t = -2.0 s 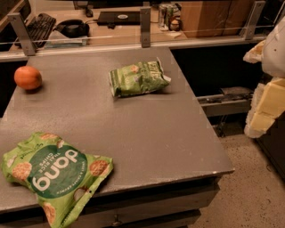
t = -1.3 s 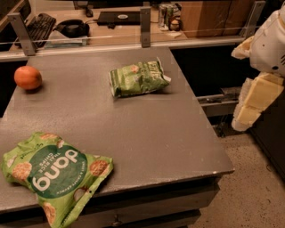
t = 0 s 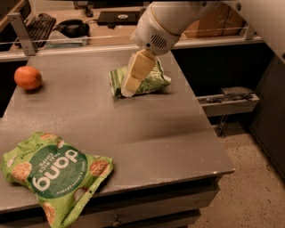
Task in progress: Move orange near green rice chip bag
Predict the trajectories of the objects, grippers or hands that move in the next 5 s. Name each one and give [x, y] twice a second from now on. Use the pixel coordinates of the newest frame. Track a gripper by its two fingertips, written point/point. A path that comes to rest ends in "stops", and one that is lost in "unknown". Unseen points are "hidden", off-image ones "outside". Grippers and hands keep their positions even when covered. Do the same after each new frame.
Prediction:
orange: [28, 78] [28, 78] [28, 78] [28, 78] [28, 78] [28, 78] [28, 78] [28, 78] [29, 77] [28, 70] [28, 73]
robot gripper: [126, 94]/[132, 39] [108, 89]/[115, 37] [82, 88]/[90, 41] [53, 89]/[61, 49] [24, 90]/[33, 57] [15, 93]/[29, 62] [15, 94]/[28, 64] [15, 92]/[28, 65] [19, 86]/[26, 68] [18, 81]/[26, 61] [19, 86]/[25, 64]

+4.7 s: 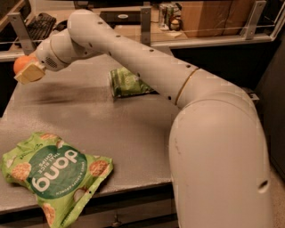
orange: [28, 67] [28, 76] [28, 85] [31, 93] [40, 103] [48, 112] [59, 116] [68, 118] [74, 122] [76, 129] [78, 132]
green Dang rice chip bag: [57, 177] [57, 177] [57, 177] [57, 178] [59, 180] [60, 183] stops
robot gripper: [18, 80]/[25, 59] [19, 90]/[26, 67] [20, 99]/[26, 75] [24, 109]/[28, 83] [33, 119]/[36, 92] [42, 129]/[44, 100] [53, 133]/[54, 104] [64, 134]/[63, 106] [71, 138]/[68, 110] [74, 145]/[69, 116] [77, 147]/[70, 119]

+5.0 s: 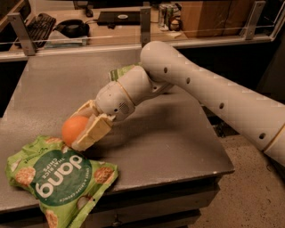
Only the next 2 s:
orange: [78, 132] [82, 134] [85, 137] stops
robot gripper: [77, 147]/[70, 119] [84, 153]/[71, 114] [91, 159]/[73, 110] [108, 142]/[90, 82] [136, 110]/[121, 37]

